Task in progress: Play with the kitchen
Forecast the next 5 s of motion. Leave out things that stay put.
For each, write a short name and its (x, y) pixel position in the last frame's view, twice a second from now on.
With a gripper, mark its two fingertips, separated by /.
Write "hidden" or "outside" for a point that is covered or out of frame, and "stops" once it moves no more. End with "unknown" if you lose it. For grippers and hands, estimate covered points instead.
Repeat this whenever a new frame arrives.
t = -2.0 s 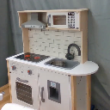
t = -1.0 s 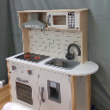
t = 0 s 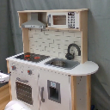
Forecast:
robot gripper: (2, 71)/(10, 74) (6, 71)/(15, 73) (14, 70)/(22, 73) (17, 70)/(26, 73) (20, 70)/(29, 73) (23, 70)/(32, 73) (25, 70)/(32, 73) (26, 71)/(32, 72) (27, 70)/(32, 72) (27, 70)/(32, 73) (28, 70)/(32, 74)

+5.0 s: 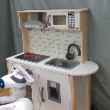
robot gripper: (28, 70)/(32, 74) (28, 70)/(32, 74) (28, 69)/(31, 74) (28, 69)/(31, 75) (27, 68)/(31, 76) (23, 67)/(27, 77) (18, 67)/(22, 78) (13, 68)/(16, 79) (7, 68)/(10, 80) (7, 65)/(10, 78) (12, 69)/(13, 80)

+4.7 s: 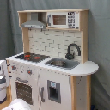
white oven door with window: (24, 93) (24, 93) (24, 93) (24, 93) (24, 93) (24, 93) (24, 94) (23, 94) (22, 95) (21, 95) (19, 96)
robot gripper: (10, 65)/(12, 76) (13, 71)/(14, 82) (17, 74)/(18, 85) (22, 76)/(23, 88) (25, 76)/(25, 88) (25, 77)/(25, 87) (25, 78)/(25, 84) (24, 81)/(24, 83) (21, 82)/(21, 84) (20, 82)/(20, 84) (17, 82)/(17, 85)

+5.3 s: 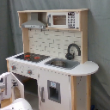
white oven door with window: (18, 96) (15, 96) (13, 96) (11, 96) stops
robot gripper: (16, 82)/(16, 85) (13, 82)/(13, 85) (10, 82)/(10, 85) (8, 80)/(8, 85) (6, 76)/(6, 86) (5, 73)/(5, 86) outside outside outside outside outside

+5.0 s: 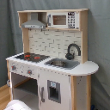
robot gripper: outside outside (1, 49)/(3, 62) (4, 55)/(6, 68) (9, 60)/(10, 72) (14, 64)/(14, 76) (18, 69)/(18, 81) (21, 73)/(19, 84) (23, 74)/(22, 85) (25, 76)/(24, 86) (26, 76)/(25, 87)

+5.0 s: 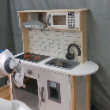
robot gripper: (26, 76)/(25, 87) (25, 77)/(25, 88) (24, 77)/(24, 88) (22, 78)/(23, 89) (21, 78)/(21, 89) (20, 79)/(21, 90) (20, 79)/(20, 90) (18, 80)/(17, 91) (16, 81)/(15, 92) (14, 80)/(11, 90) (9, 78)/(6, 89)

